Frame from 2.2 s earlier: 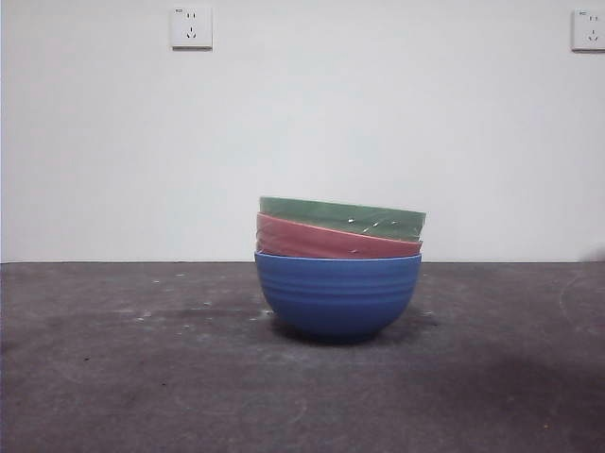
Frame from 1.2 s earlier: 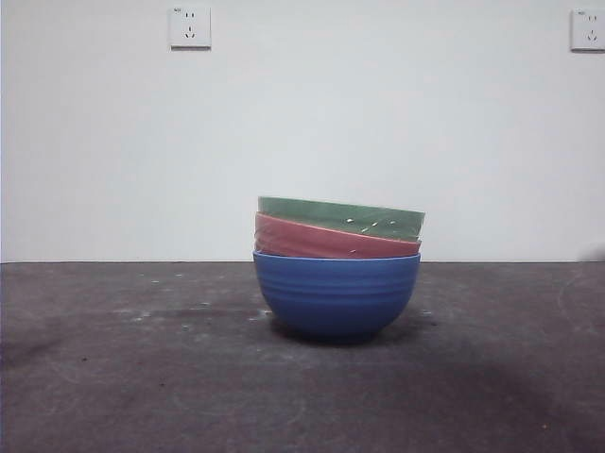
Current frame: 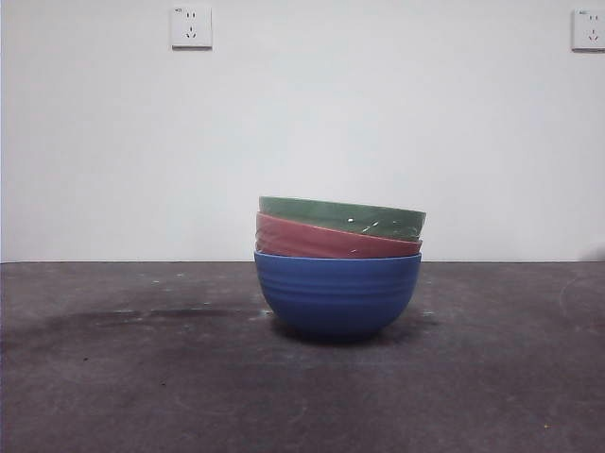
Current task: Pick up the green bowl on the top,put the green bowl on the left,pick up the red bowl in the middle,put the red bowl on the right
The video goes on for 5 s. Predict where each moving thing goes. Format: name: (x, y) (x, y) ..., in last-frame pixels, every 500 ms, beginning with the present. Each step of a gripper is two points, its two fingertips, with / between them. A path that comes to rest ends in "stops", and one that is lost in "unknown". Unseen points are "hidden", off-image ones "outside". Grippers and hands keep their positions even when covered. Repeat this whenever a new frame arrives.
green bowl: (340, 243) (340, 243) (340, 243) (340, 243) (313, 179) (251, 117) (107, 161) (130, 301) (125, 302) stops
red bowl: (337, 263) (337, 263) (337, 263) (337, 263) (332, 263) (327, 262) (327, 262) (327, 262) (327, 262) (327, 262) (331, 222)
left gripper: outside (319, 125)/(367, 98) (346, 204)/(371, 199) (348, 219)/(360, 220) (336, 144)/(345, 144) (289, 70)/(298, 70) (150, 122)/(160, 122) (173, 260)/(191, 263) (154, 218)/(193, 226) outside outside
right gripper: outside outside outside outside outside outside outside outside (453, 39)/(495, 66) (295, 161)/(338, 177) (269, 195)/(288, 194)

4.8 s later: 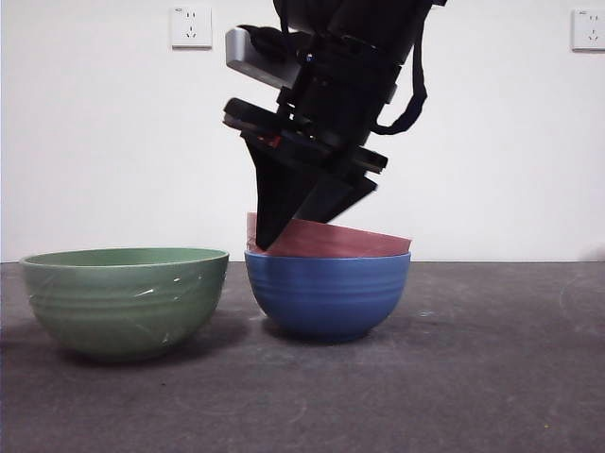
red bowl: (327, 262) (335, 172) (560, 182) (508, 293) (508, 321) stops
right gripper: (262, 247)/(288, 245) (278, 130)/(287, 131) (499, 143)/(509, 143) (422, 243)/(432, 242) (434, 41)/(477, 46) outside outside outside outside outside outside

